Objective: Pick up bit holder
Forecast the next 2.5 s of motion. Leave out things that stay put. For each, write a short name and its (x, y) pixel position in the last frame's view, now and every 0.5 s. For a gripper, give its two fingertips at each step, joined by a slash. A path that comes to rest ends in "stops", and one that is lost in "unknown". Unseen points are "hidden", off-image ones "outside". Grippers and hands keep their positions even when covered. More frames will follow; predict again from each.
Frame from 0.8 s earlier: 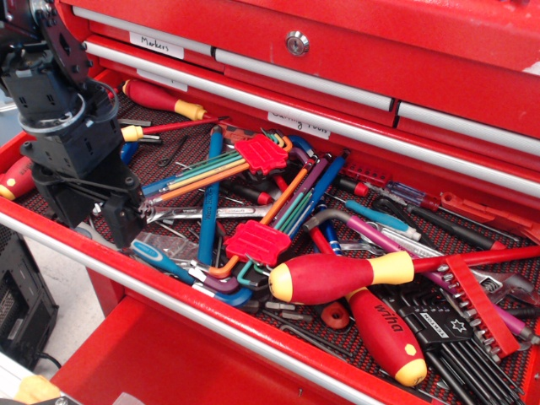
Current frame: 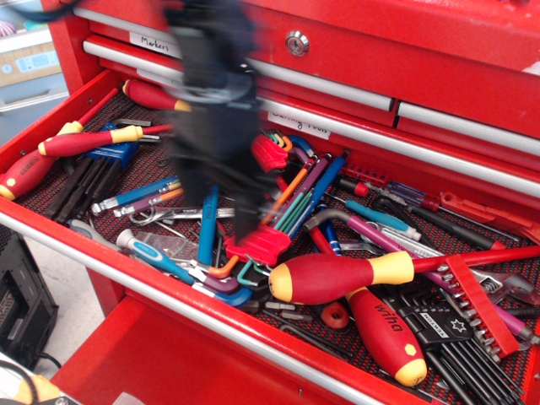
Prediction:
black robot gripper: (192, 211)/(242, 240) (350, 217)/(418, 232) (462, 252)/(502, 268) (452, 276)/(464, 300) (414, 273)/(426, 295) (409, 276)/(424, 298)

